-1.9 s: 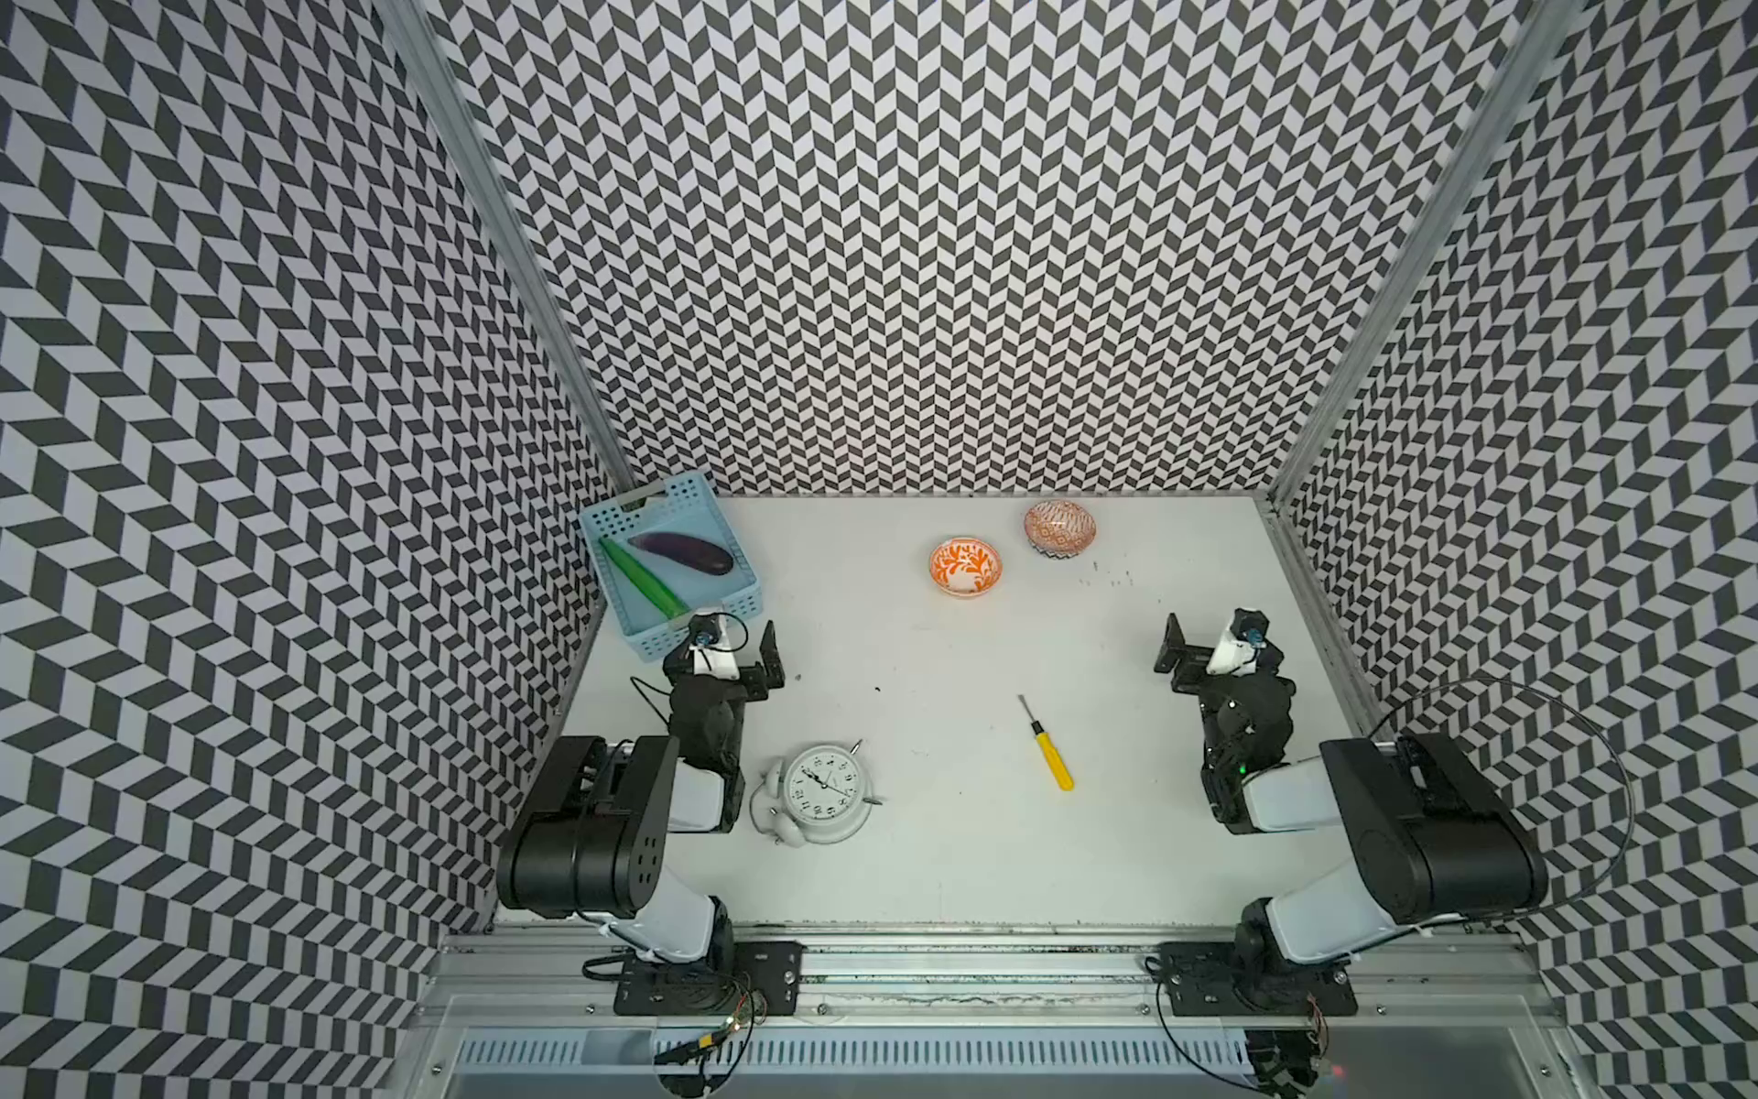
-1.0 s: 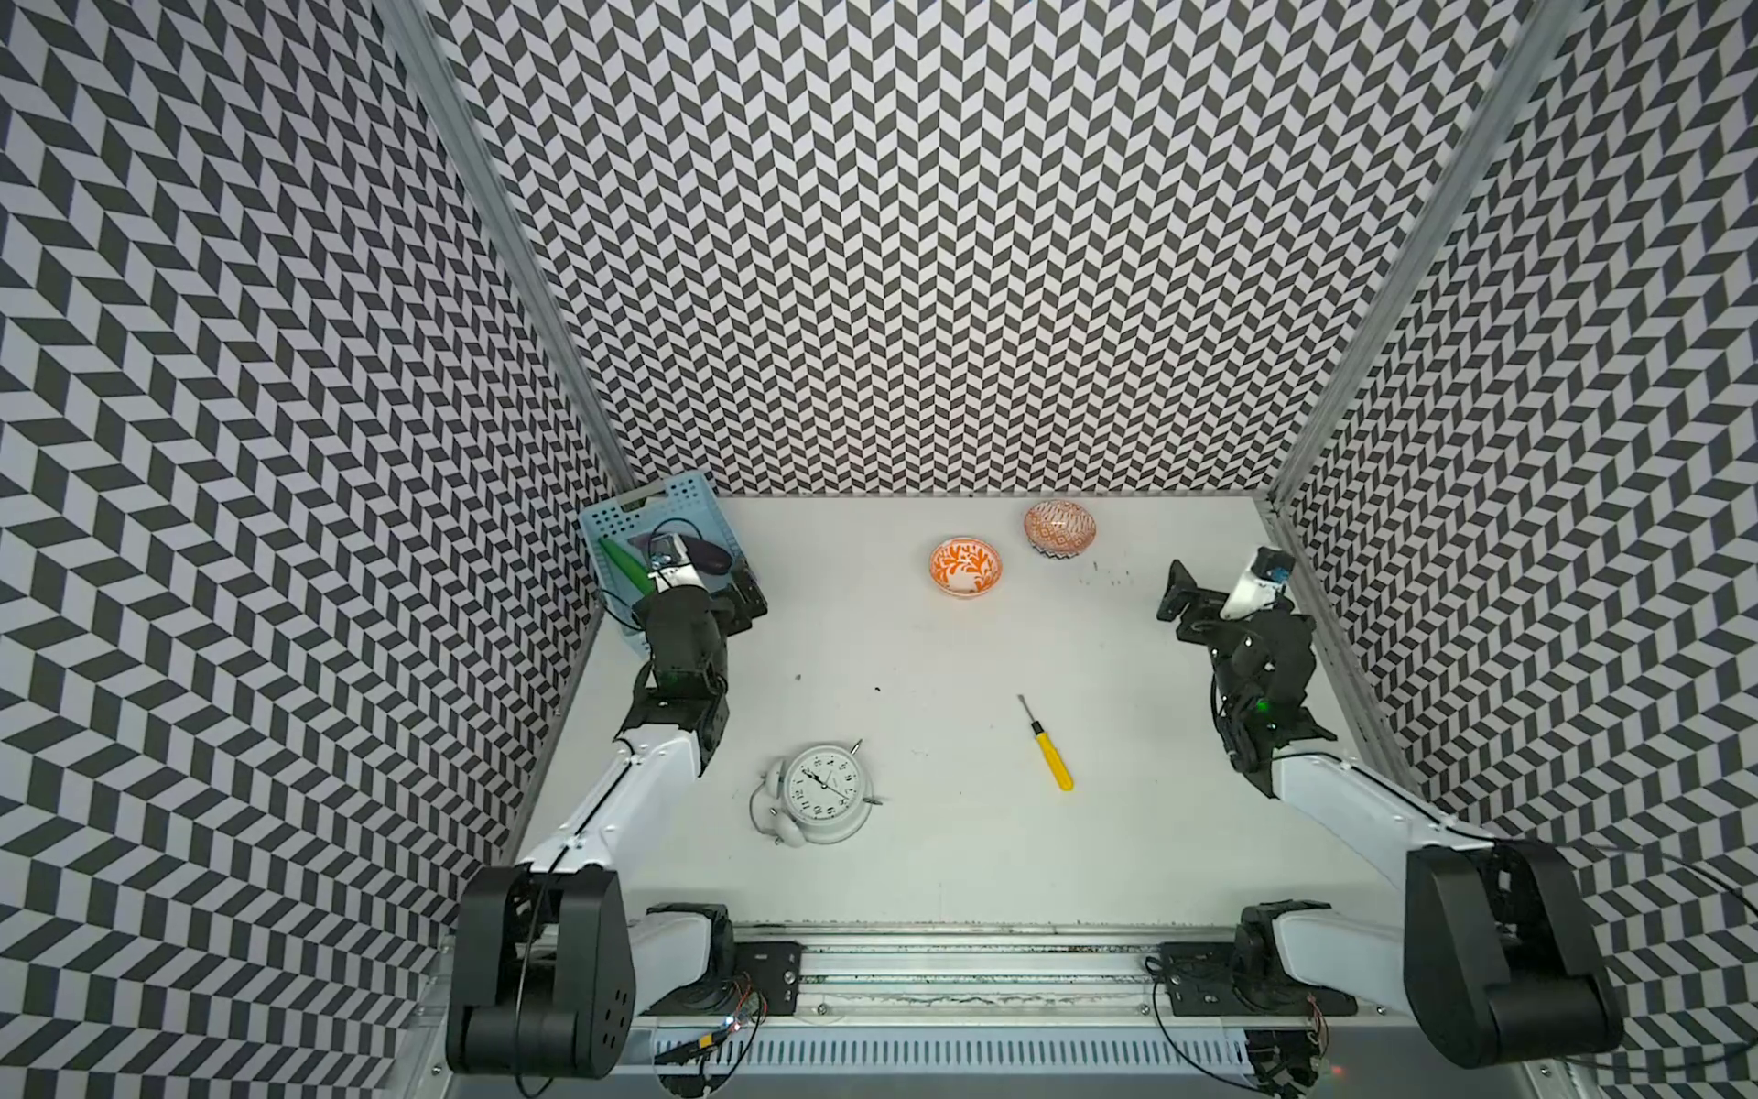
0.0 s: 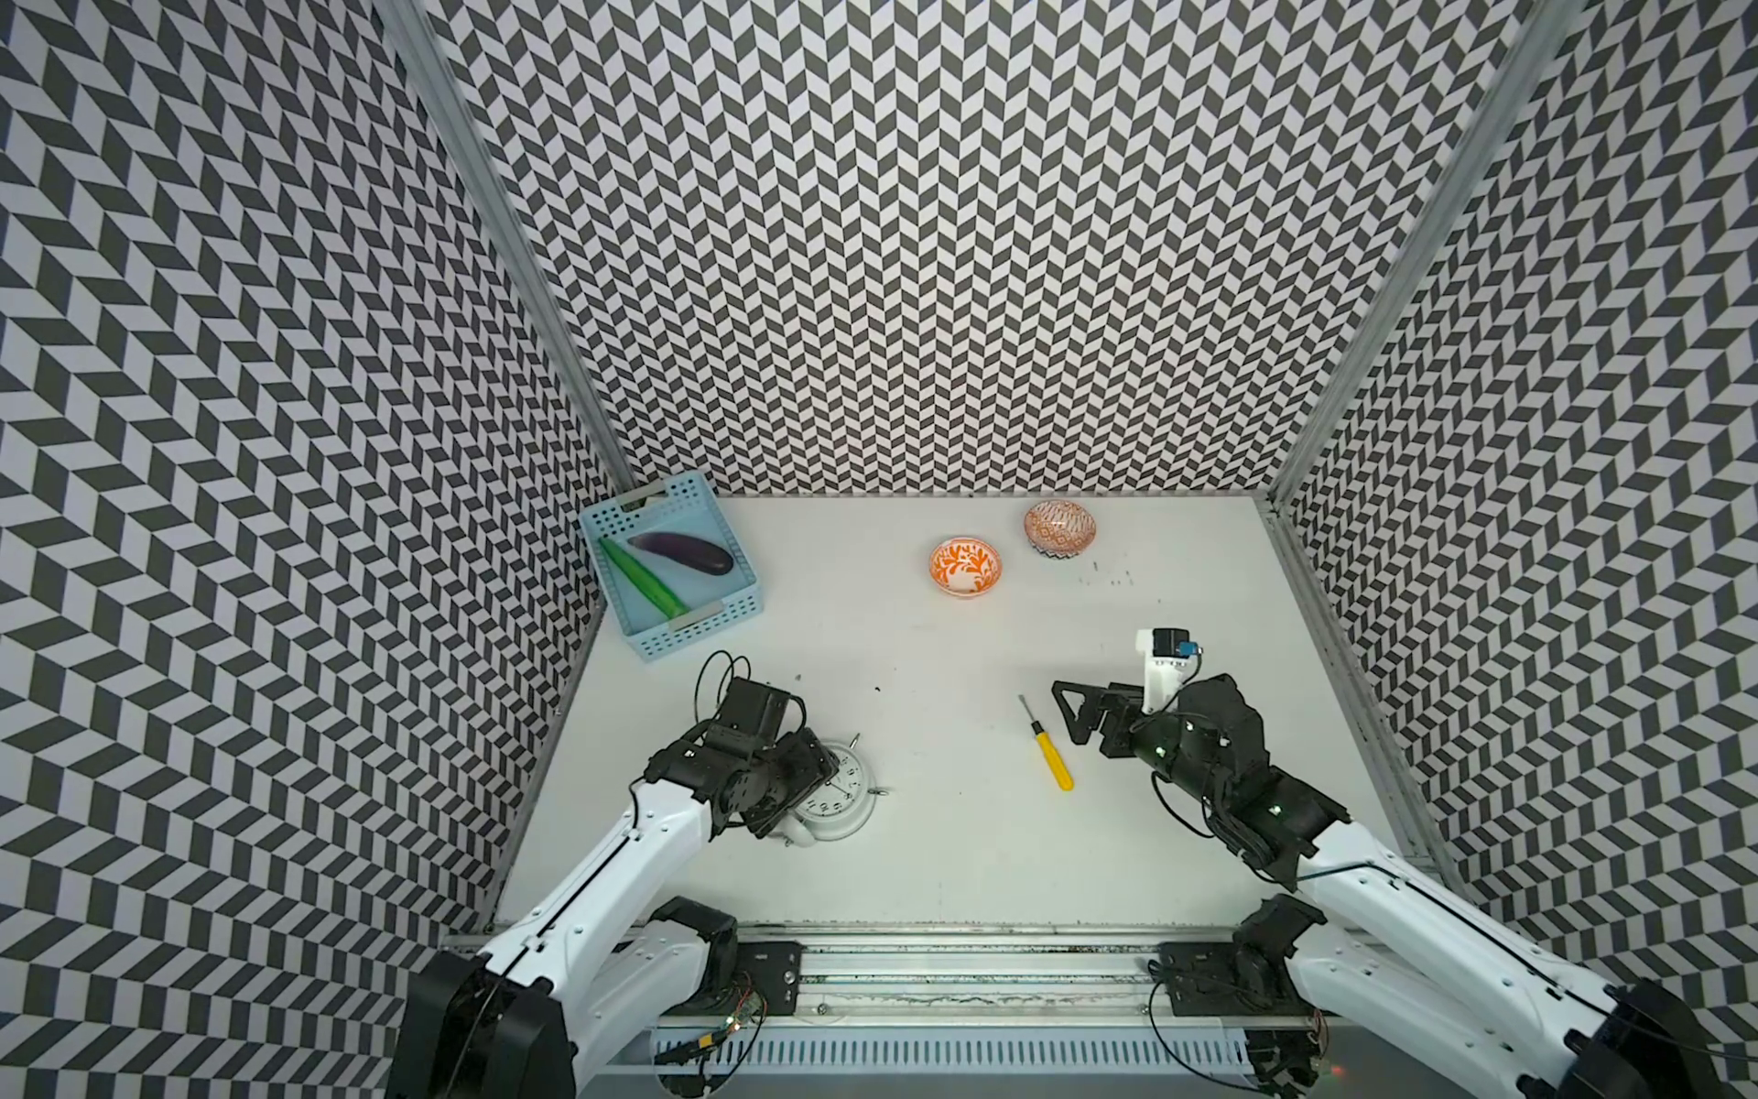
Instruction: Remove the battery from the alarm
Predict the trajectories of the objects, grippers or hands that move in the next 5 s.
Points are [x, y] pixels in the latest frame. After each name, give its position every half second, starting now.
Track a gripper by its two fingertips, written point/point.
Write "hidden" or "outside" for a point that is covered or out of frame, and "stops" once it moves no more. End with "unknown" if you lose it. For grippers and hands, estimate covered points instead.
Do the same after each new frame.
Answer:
white twin-bell alarm clock: [827, 791] [915, 739] [919, 735] [923, 731] [876, 668] [854, 665] [889, 715] [896, 725] [896, 725] [906, 721] [940, 737]
small black battery cover: hidden hidden hidden hidden hidden hidden [887, 695] [881, 695] [879, 695] [894, 689] [953, 711]
robot's left gripper: [789, 805]/[833, 766] [879, 738]/[926, 711] [831, 736]/[854, 720] [875, 742]/[876, 741] [891, 671]/[892, 672] [841, 642]/[842, 643] [949, 723]/[950, 724] [934, 737]/[985, 766] [810, 728]/[853, 708] [857, 723]/[866, 717] [926, 688]/[940, 685]
robot's right gripper: [1054, 687]/[1107, 689] [1007, 720]/[1055, 712] [969, 709]/[1010, 694] [967, 712]/[1006, 692] [973, 694]/[1004, 652] [1024, 677]/[1073, 643] [1101, 657]/[1168, 649] [1093, 668]/[1156, 657] [970, 663]/[1005, 644] [912, 696]/[928, 687] [950, 779]/[970, 770]

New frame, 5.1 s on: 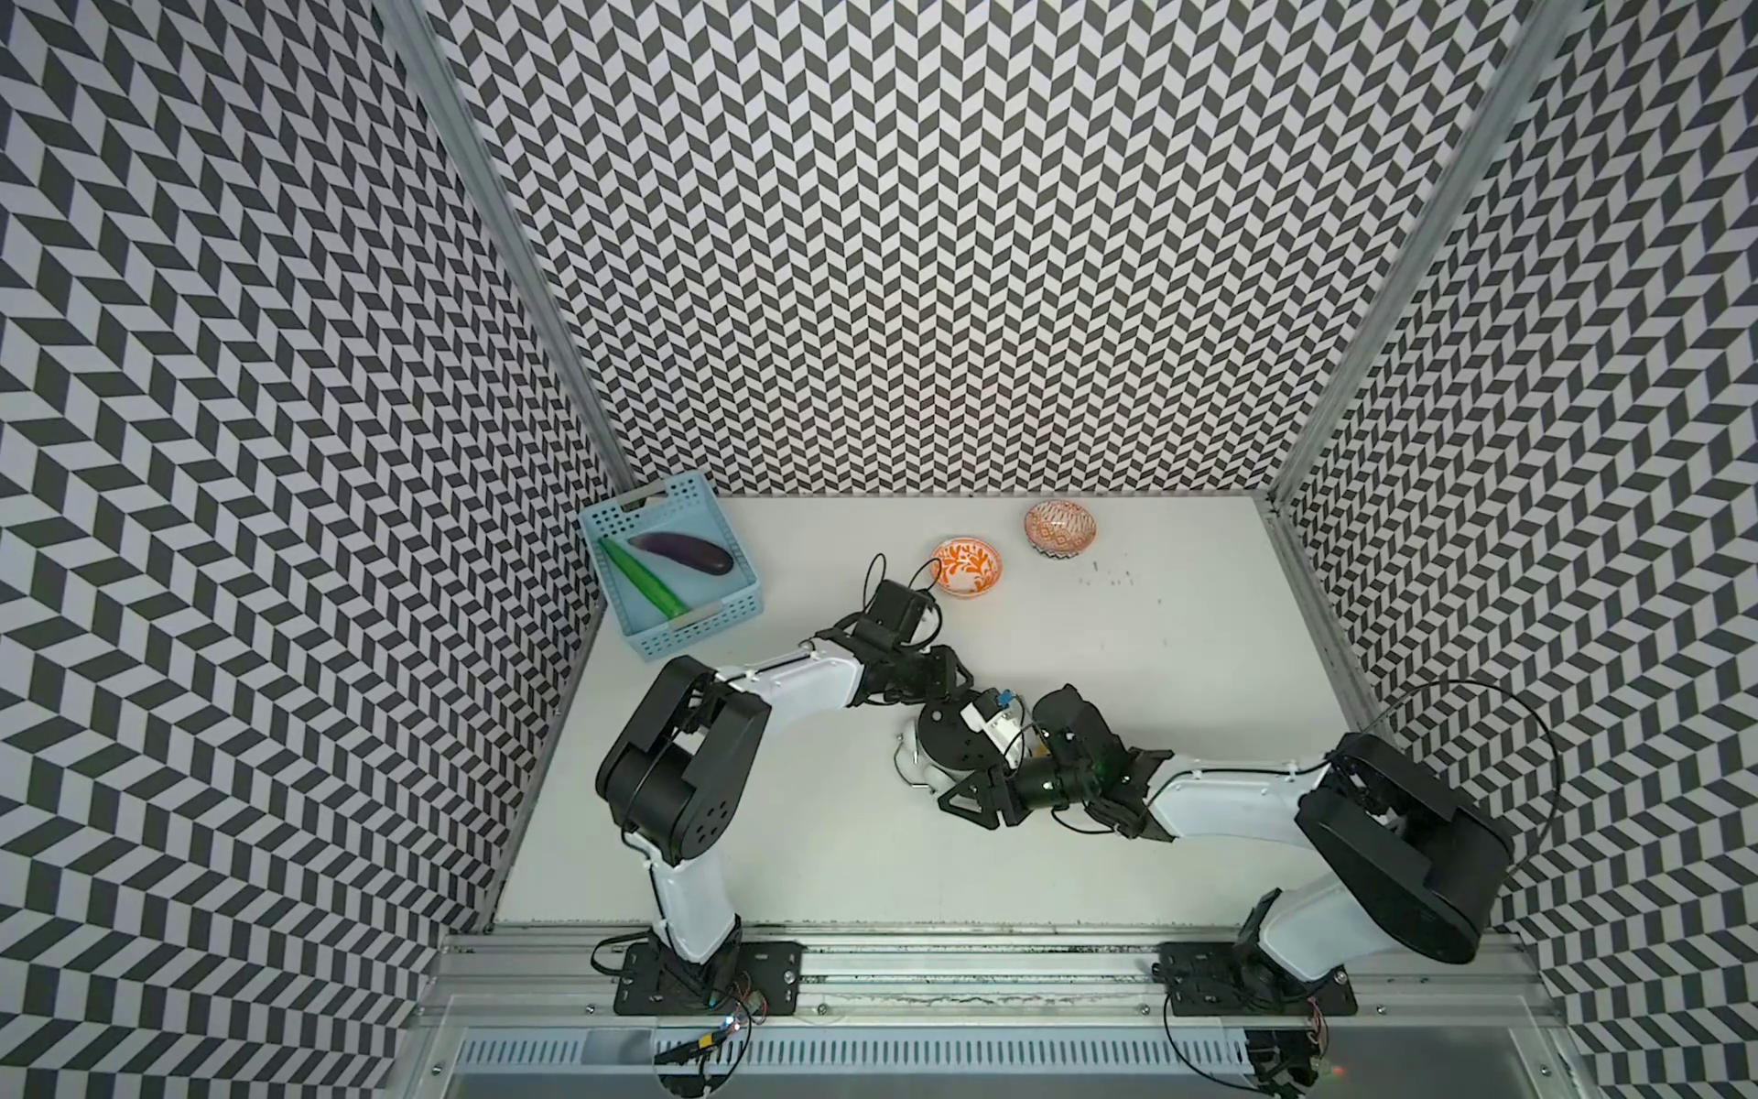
robot's left gripper: [945, 685]/[966, 682] [881, 650]/[926, 643] [916, 755]/[944, 745] [899, 712]/[924, 703] [900, 712]/[931, 707] [931, 737]/[962, 727] [898, 716]/[925, 708] [894, 725]/[919, 717] stops
robot's right gripper: [941, 801]/[959, 789] [985, 707]/[1011, 697] [989, 719]/[1011, 716] [971, 739]/[994, 736] [983, 716]/[1013, 717] [990, 702]/[1022, 702] [972, 720]/[987, 721] [958, 690]/[978, 688] [977, 692]/[990, 689] stops

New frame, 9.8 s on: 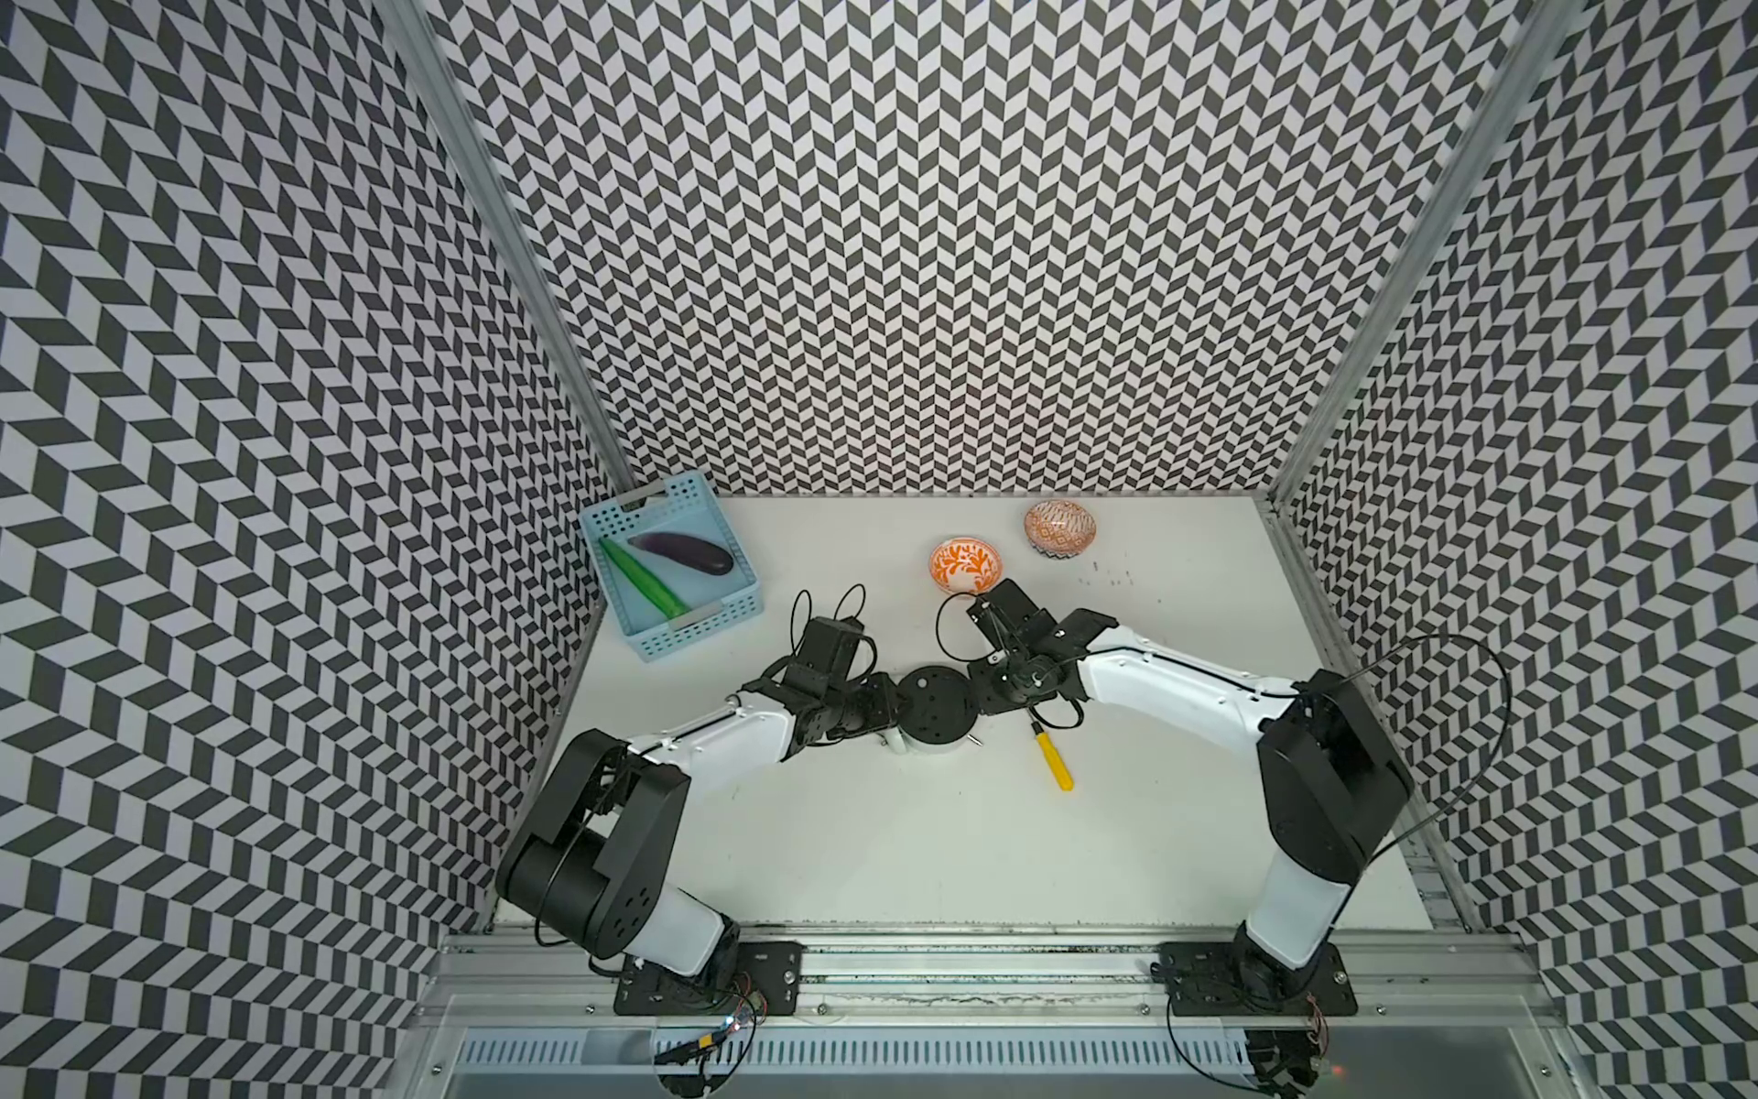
small black battery cover: [959, 701] [959, 701] [954, 695] [949, 687] [943, 680] [931, 654] [908, 621] [867, 560] [840, 497] stops
robot's left gripper: [890, 710]/[904, 706] [890, 710]/[904, 706] [891, 713]/[905, 708] [892, 713]/[906, 708] [885, 708]/[898, 703] [879, 704]/[893, 700] [876, 703]/[893, 698] [854, 704]/[885, 696] [796, 675]/[846, 649] [773, 674]/[820, 643] [788, 684]/[831, 652]
robot's right gripper: [978, 694]/[995, 691] [972, 700]/[988, 698] [980, 696]/[986, 694] [980, 701]/[986, 699] [958, 691]/[967, 688] [953, 683]/[961, 681] [958, 685]/[967, 684] [969, 634]/[993, 632] [1071, 783]/[1110, 778] [1071, 803]/[1102, 796] [1065, 796]/[1096, 787]

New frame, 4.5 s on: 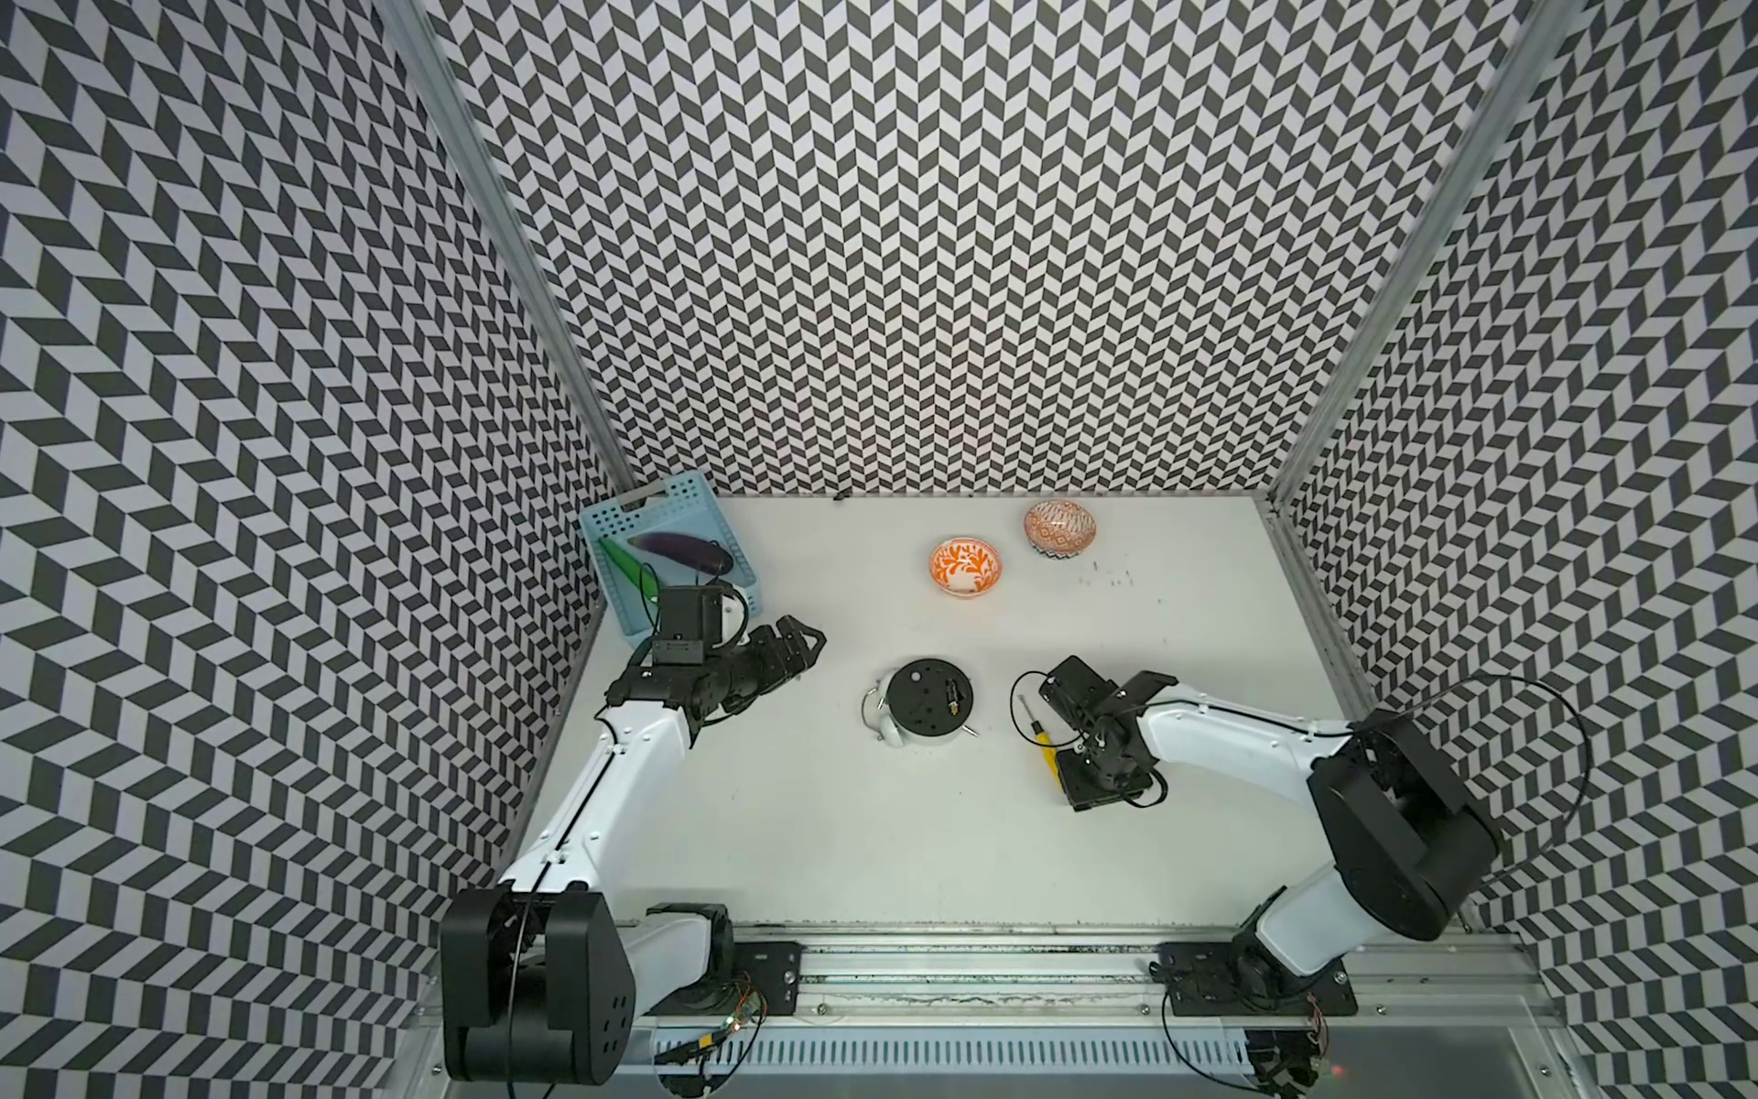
white twin-bell alarm clock: [923, 701] [923, 701] [923, 701] [923, 701] [923, 701] [923, 701] [923, 701] [923, 701] [923, 701] [923, 709] [918, 739]
yellow-handled screwdriver: [1047, 745] [1038, 738] [1029, 731] [1022, 725] [1003, 679] [978, 690] [976, 685] [978, 678] [993, 671] [1001, 714] [990, 749]
robot's left gripper: [773, 674]/[820, 643] [788, 684]/[831, 652] [817, 683]/[859, 653] [833, 678]/[871, 651] [929, 658]/[957, 645] [986, 643]/[988, 643] [967, 650]/[969, 647] [969, 643]/[971, 640] [894, 615]/[927, 596] [927, 633]/[948, 632] [903, 714]/[921, 708]
robot's right gripper: [1071, 803]/[1102, 796] [1065, 796]/[1096, 787] [1021, 765]/[1058, 756] [1023, 738]/[1032, 736] [1006, 704]/[1016, 700] [980, 712]/[985, 707] [976, 720]/[1006, 687] [981, 702]/[997, 686] [1011, 687]/[1021, 680] [1017, 730]/[1027, 726] [1024, 744]/[1035, 740]

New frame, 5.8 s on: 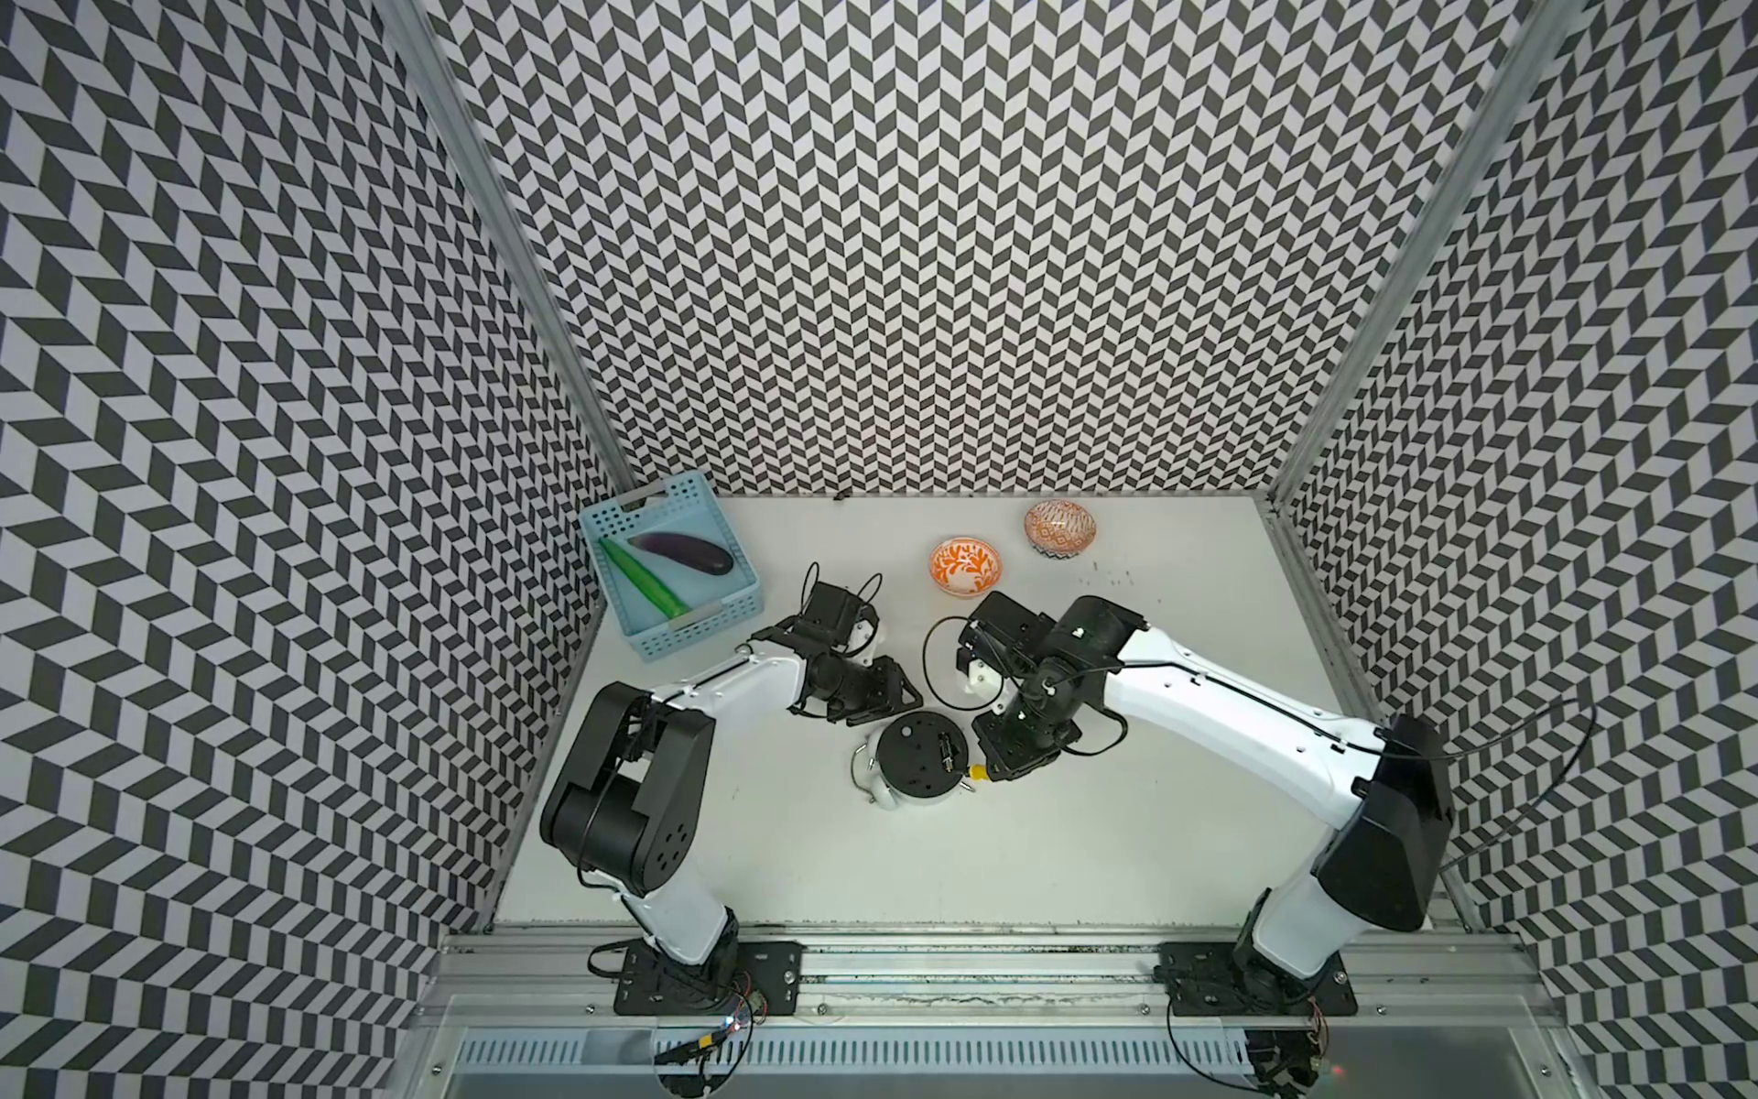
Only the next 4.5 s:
white twin-bell alarm clock: [915, 756] [919, 747] [926, 734] [926, 734] [934, 736] [945, 731] [956, 726] stops
yellow-handled screwdriver: [975, 769] hidden hidden hidden hidden hidden [981, 690] [1063, 687] [1066, 736] [1066, 739]
robot's left gripper: [894, 712]/[918, 705] [892, 723]/[915, 716] [888, 729]/[911, 721] [886, 696]/[911, 691] [904, 702]/[912, 702] [905, 701]/[911, 701] [907, 700]/[922, 700] [922, 677]/[962, 681] [937, 698]/[980, 698] [952, 695]/[985, 693]
robot's right gripper: [994, 773]/[1005, 768] [994, 768]/[1005, 763] [986, 717]/[997, 711] [990, 721]/[999, 714] [999, 731]/[1008, 723] [1018, 736]/[1025, 728] [999, 716]/[1004, 707] [1073, 705]/[1083, 703] [1069, 737]/[1091, 734] [1036, 705]/[1061, 700]

